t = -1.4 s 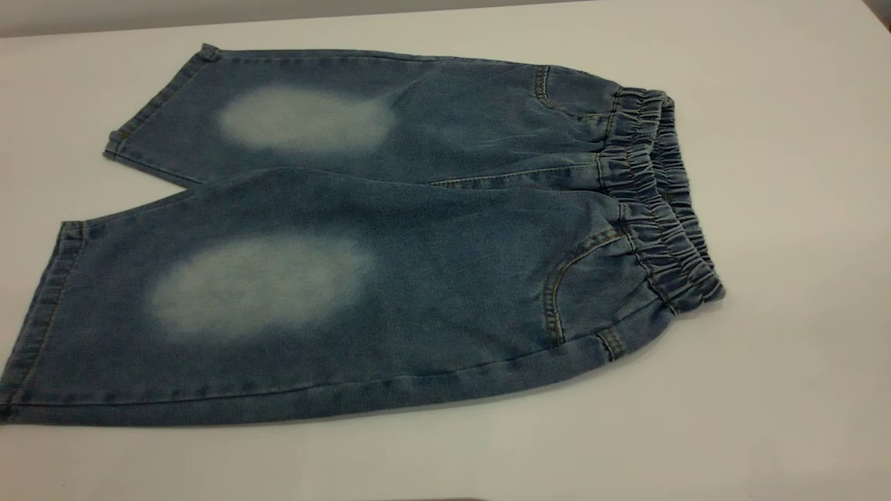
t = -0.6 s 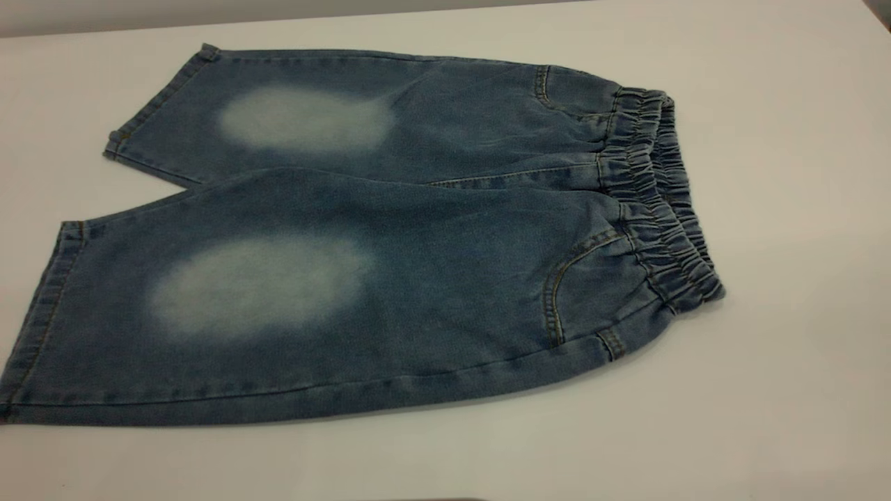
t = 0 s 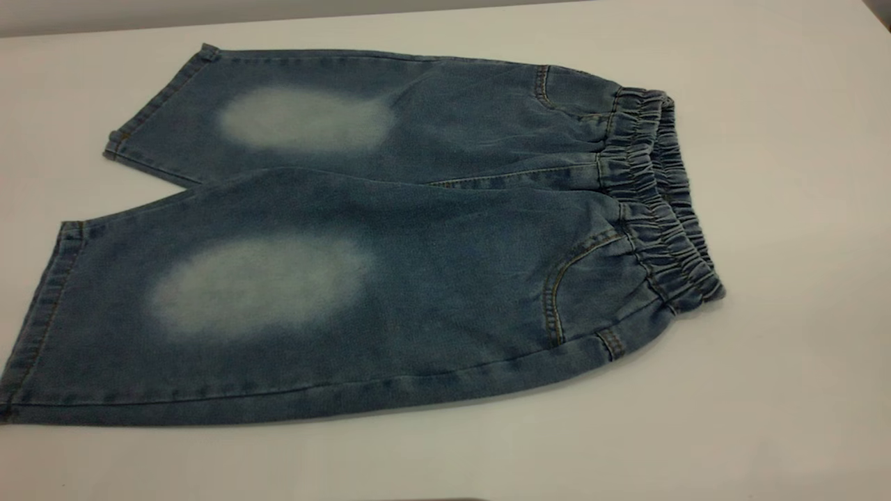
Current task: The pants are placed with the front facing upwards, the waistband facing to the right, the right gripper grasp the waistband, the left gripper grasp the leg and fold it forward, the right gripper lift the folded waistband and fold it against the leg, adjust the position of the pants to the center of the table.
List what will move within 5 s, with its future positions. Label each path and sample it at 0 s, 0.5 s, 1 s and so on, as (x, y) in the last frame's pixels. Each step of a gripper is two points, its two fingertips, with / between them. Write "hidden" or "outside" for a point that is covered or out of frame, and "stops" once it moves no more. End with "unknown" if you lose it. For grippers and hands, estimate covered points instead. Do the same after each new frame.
left gripper: outside outside outside outside outside (17, 150)/(4, 159) (54, 175)/(13, 178) (90, 201)/(23, 198) (97, 206)/(25, 202) (97, 206)/(25, 202) (86, 232)/(22, 230)
right gripper: outside outside outside outside outside (784, 244)/(863, 277) (756, 249)/(822, 288) (728, 254)/(782, 298) (700, 250)/(743, 301) (669, 248)/(705, 303) (646, 252)/(679, 303)

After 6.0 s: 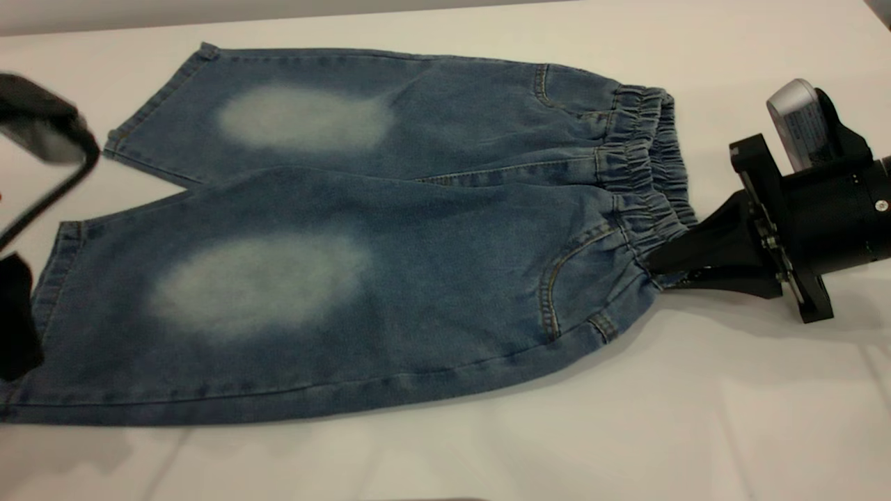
blue denim pants: (362, 235) (362, 235) (362, 235) (363, 233) (366, 229) (382, 252) (394, 217) (412, 189) (444, 179) (467, 174) (479, 174)
left gripper: (28, 365)/(7, 379) (20, 391)/(8, 413) (39, 401)/(31, 420) (50, 390)/(44, 400) (30, 336)/(24, 347) outside outside (54, 95)/(48, 108) (171, 81)/(163, 90) (248, 65)/(238, 73) (283, 57)/(270, 66)
right gripper: (649, 260)/(660, 278) (649, 259)/(660, 277) (647, 257)/(659, 276) (643, 249)/(655, 269) (643, 231)/(659, 251) (683, 268)/(697, 289) (680, 217)/(691, 239) (686, 173)/(694, 196) (712, 151)/(719, 172) (730, 148)/(737, 168) (740, 153)/(747, 176)

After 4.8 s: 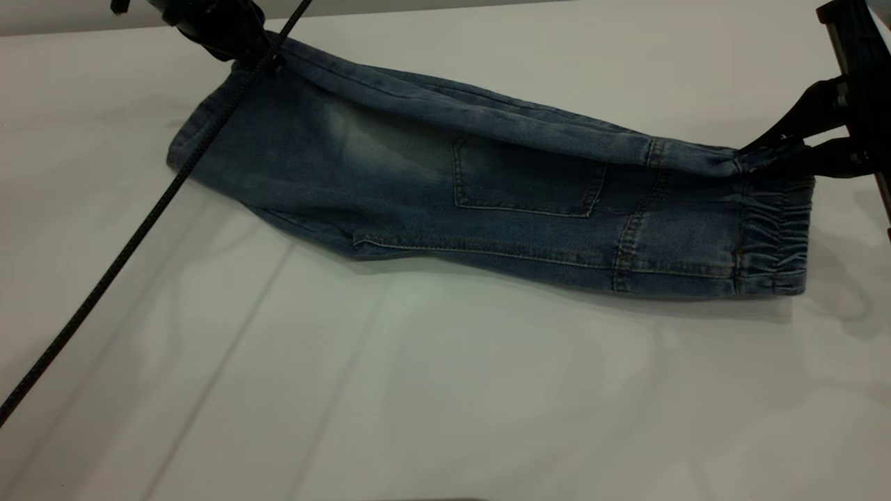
blue denim pants: (477, 173) (479, 178) (479, 180) (479, 180) (479, 180) (479, 180) (485, 176) (490, 173) (491, 164) (500, 156) (527, 156)
left gripper: (277, 54)/(267, 63) (294, 64)/(271, 75) (301, 58)/(278, 74) (303, 59)/(280, 76) (304, 60)/(281, 78) (306, 61)/(283, 81) (320, 66)/(297, 87) (386, 81)/(361, 102) (511, 140)/(487, 157) (555, 176)/(532, 190) (496, 132)/(471, 151)
right gripper: (738, 153)/(745, 173) (742, 145)/(749, 182) (704, 102)/(735, 186) (706, 146)/(745, 231) (707, 191)/(755, 275) (709, 236)/(765, 320) (730, 225)/(783, 301) (755, 221)/(788, 269) (754, 140)/(767, 158) (738, 40)/(752, 58) outside

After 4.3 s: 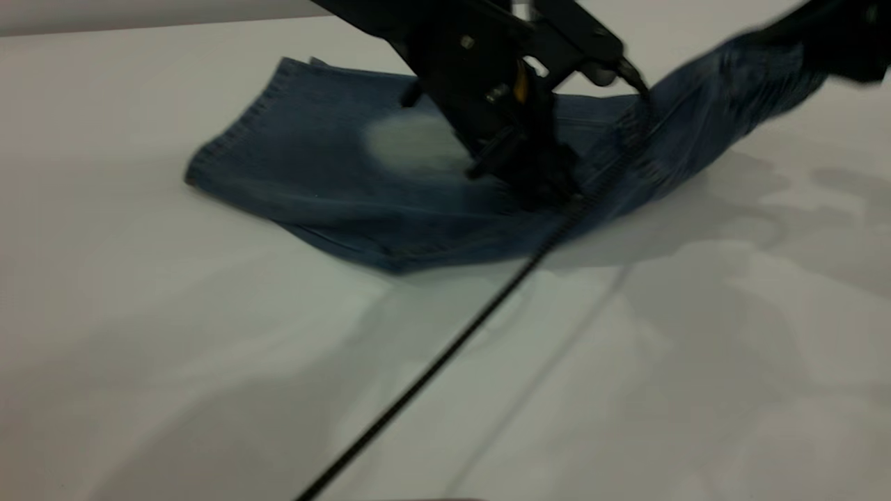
blue denim pants: (490, 156) (517, 156) (537, 155) (526, 150) (537, 150) (517, 155) (485, 164) (470, 178) (461, 181) stops
left gripper: (576, 192)/(554, 205) (517, 148)/(493, 165) (470, 124)/(442, 144) (487, 183)/(453, 199) (483, 119)/(451, 134) outside outside outside outside outside outside
right gripper: (738, 40)/(752, 58) outside outside outside outside outside outside (373, 54)/(430, 66) (367, 30)/(448, 49) (356, 89)/(445, 105) (377, 180)/(449, 205)

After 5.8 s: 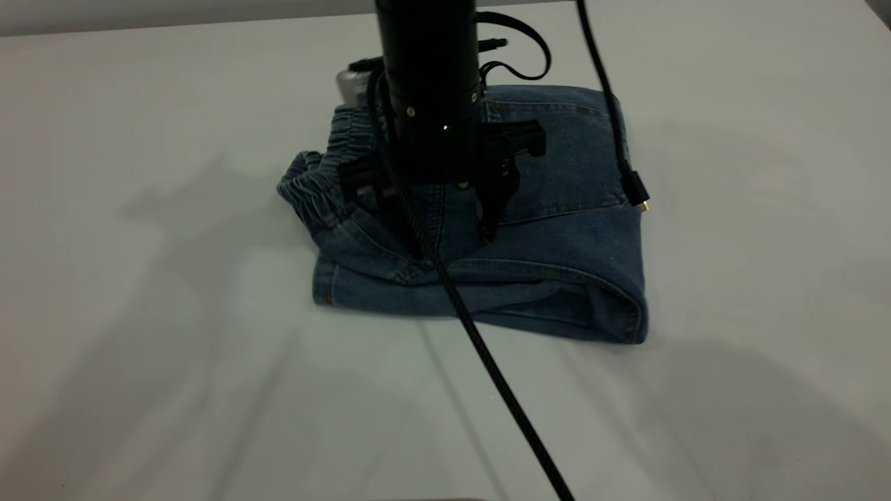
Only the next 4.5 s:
right gripper: (422, 255)/(489, 238) (372, 145)/(442, 109) outside outside outside outside outside outside outside outside

